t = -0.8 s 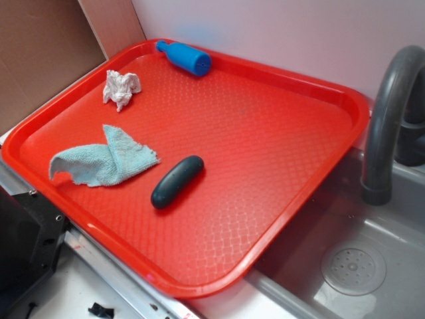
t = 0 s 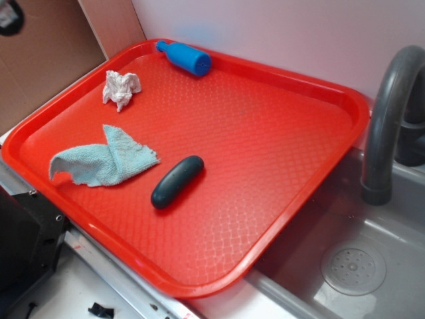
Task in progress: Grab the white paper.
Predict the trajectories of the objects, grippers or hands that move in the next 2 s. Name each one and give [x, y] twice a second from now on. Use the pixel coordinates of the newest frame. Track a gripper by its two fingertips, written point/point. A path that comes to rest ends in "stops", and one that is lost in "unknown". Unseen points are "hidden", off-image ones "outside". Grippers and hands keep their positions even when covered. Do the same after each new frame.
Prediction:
crumpled white paper: [121, 89] [121, 89] [121, 89] [117, 89] [111, 90]
robot's right gripper: outside/[17, 17] [39, 29]/[75, 38] [98, 60]/[128, 68] [114, 82]/[142, 90] [116, 85]/[135, 90]

